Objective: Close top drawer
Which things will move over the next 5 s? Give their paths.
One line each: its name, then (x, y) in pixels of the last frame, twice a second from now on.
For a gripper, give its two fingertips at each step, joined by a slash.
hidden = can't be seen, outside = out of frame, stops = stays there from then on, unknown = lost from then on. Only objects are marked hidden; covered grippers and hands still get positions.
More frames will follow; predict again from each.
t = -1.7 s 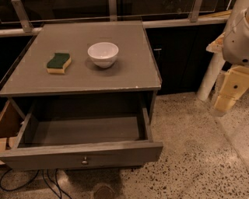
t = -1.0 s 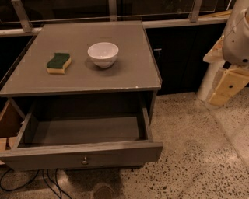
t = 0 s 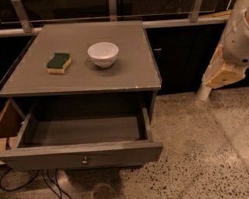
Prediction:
gray wooden drawer: (83, 133) (83, 133) (83, 133) (83, 133) (83, 133) (83, 133) (83, 133) (83, 133) (83, 133) (83, 131) (84, 127)
robot gripper: (203, 80)/(204, 85) (199, 95)/(200, 100) (185, 121)/(186, 126) (171, 144)/(172, 149) (168, 150)/(170, 156) (161, 160)/(163, 166) (156, 163)/(158, 168) (152, 164)/(153, 169) (148, 161)/(149, 166) (145, 155)/(146, 160) (143, 145)/(144, 150)

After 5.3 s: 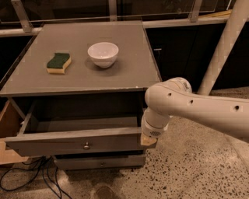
gray wooden drawer: (84, 125) (84, 125) (84, 124) (85, 123) (85, 120) (86, 119) (86, 117) (86, 117) (86, 115) (86, 114) (87, 113)
robot gripper: (141, 138)/(143, 143) (145, 143)/(146, 148) (149, 148)/(150, 153) (143, 141)/(145, 145) (138, 136)/(140, 141) (137, 134)/(139, 138) (137, 129)/(139, 134) (136, 129)/(138, 134) (136, 126)/(137, 131) (135, 122)/(136, 126) (135, 118)/(136, 123)

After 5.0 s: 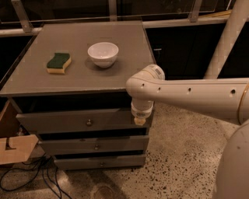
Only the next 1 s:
robot gripper: (135, 118)/(136, 123) (137, 120)/(139, 124) (139, 121)/(141, 126)

